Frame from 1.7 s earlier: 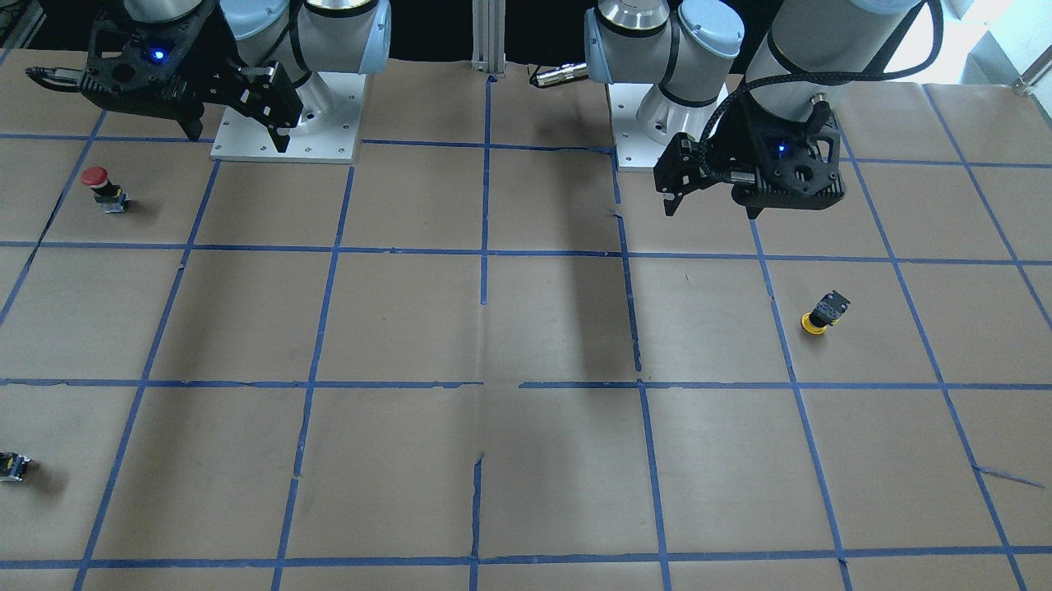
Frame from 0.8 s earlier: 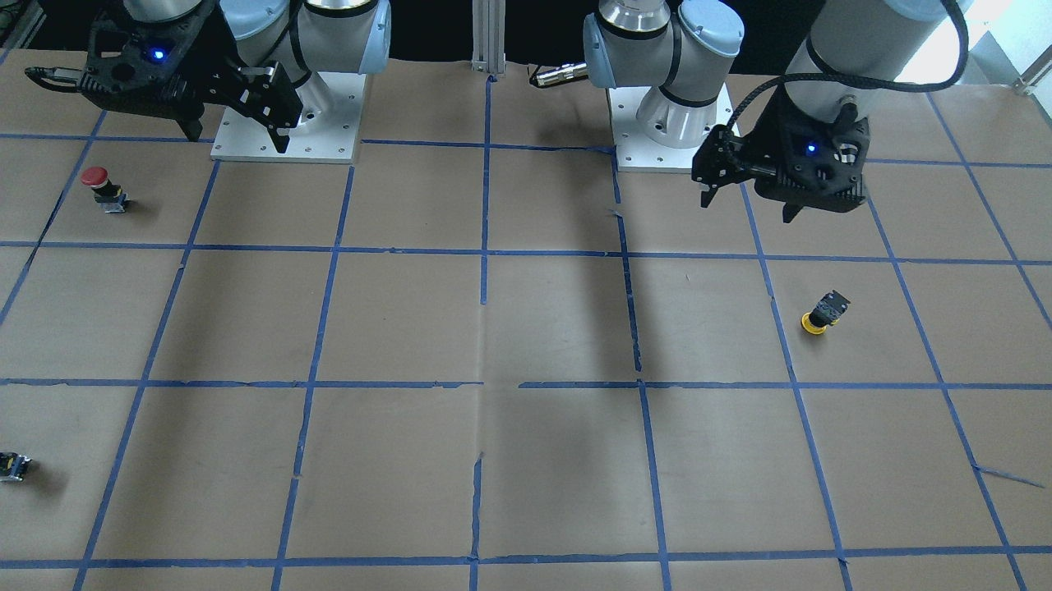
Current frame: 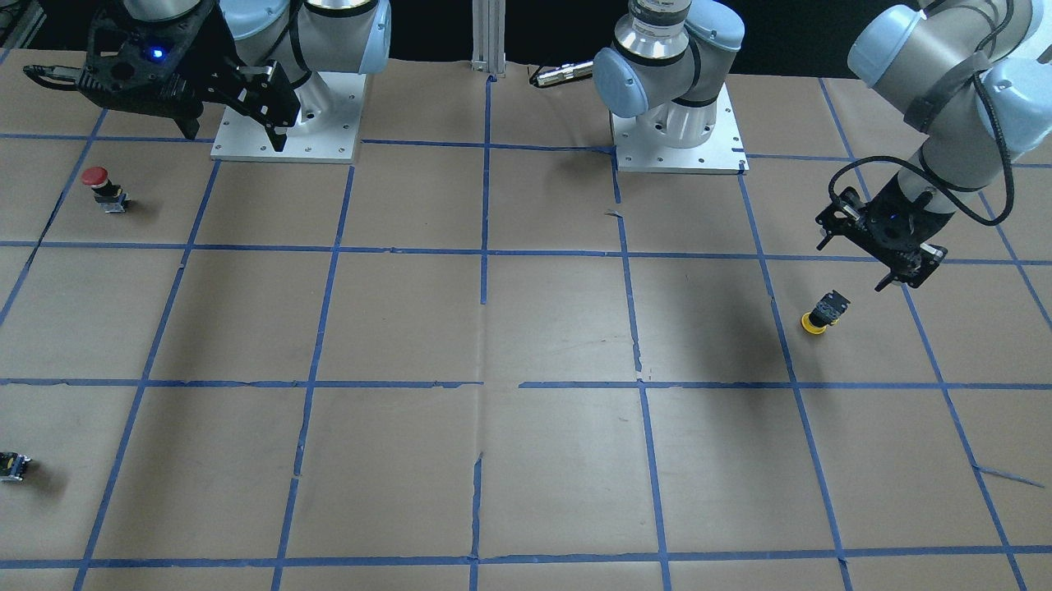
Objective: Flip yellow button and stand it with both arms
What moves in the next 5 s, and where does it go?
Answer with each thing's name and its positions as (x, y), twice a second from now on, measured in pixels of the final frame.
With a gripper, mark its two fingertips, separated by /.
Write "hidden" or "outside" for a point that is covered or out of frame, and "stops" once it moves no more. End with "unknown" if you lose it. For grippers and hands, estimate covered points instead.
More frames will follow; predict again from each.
yellow push button: (825, 312) (825, 312) (825, 312) (825, 312) (821, 310) (816, 308) (737, 260) (630, 195) (524, 131) (485, 101) (478, 93)
robot's left gripper: (872, 280)/(818, 244) (871, 308)/(824, 269) (857, 319)/(816, 280) (849, 324)/(813, 287) (844, 322)/(820, 300) (838, 316)/(819, 298) (758, 287)/(742, 267) (635, 230)/(627, 203) (522, 155)/(519, 119) (488, 112)/(486, 72) (472, 100)/(472, 59)
robot's right gripper: (278, 146)/(197, 135) (274, 144)/(194, 132) (279, 142)/(201, 130) (280, 143)/(202, 131) (281, 142)/(203, 130) (281, 141)/(203, 129) (280, 145)/(203, 132) (289, 187)/(219, 169) (328, 204)/(287, 179) (351, 171)/(332, 145) (383, 136)/(371, 108)

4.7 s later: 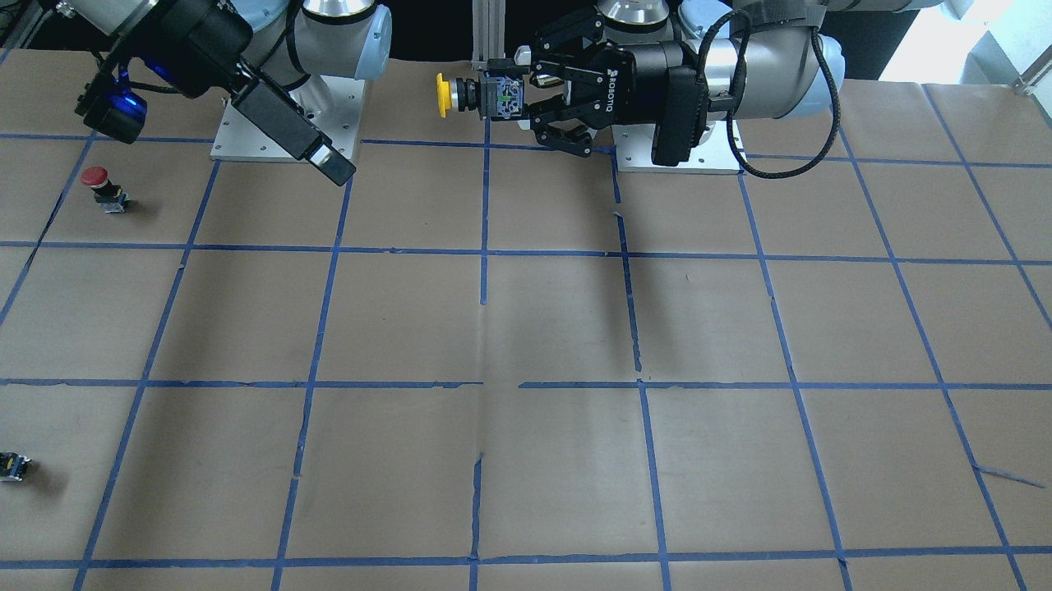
yellow push button: (482, 95) (476, 91) (470, 87) (465, 84) (465, 84) (465, 84) (465, 84) (464, 84) (424, 109) (374, 141) (304, 186)
robot's left gripper: (479, 104)/(478, 64) (471, 99)/(471, 60) (470, 97)/(470, 60) (470, 97)/(470, 60) (470, 95)/(470, 58) (470, 95)/(470, 58) (470, 96)/(470, 59) (470, 96)/(470, 58) (481, 118)/(482, 41) (504, 133)/(496, 57) (555, 171)/(523, 113)
robot's right gripper: (365, 152)/(351, 125) (398, 129)/(385, 99) (419, 123)/(406, 89) (436, 117)/(420, 83) (438, 110)/(422, 80) (441, 96)/(427, 72) (443, 92)/(432, 75) (443, 90)/(435, 78) (438, 94)/(431, 81) (378, 141)/(367, 130) (243, 208)/(221, 201)

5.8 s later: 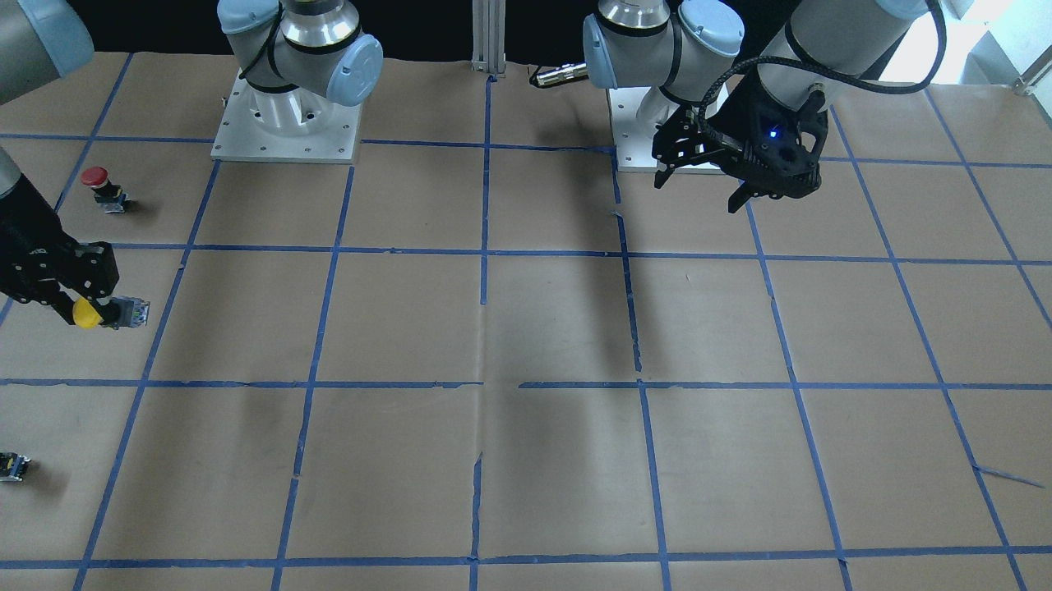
yellow push button: (110, 312) (91, 313) (72, 314) (58, 315) stops
robot's left gripper: (717, 210)/(652, 184) (734, 205)/(661, 193) (741, 205)/(666, 197) (740, 206)/(666, 200) (749, 203)/(675, 202) (761, 200)/(686, 203) (752, 195)/(677, 194) stops
robot's right gripper: (112, 316)/(81, 320) (83, 318)/(51, 329) (66, 312)/(35, 328) (65, 307)/(35, 324) (59, 309)/(29, 325) (60, 310)/(31, 326) (74, 314)/(44, 331) (62, 283)/outside (34, 251)/outside (61, 254)/outside (165, 232)/(92, 215)

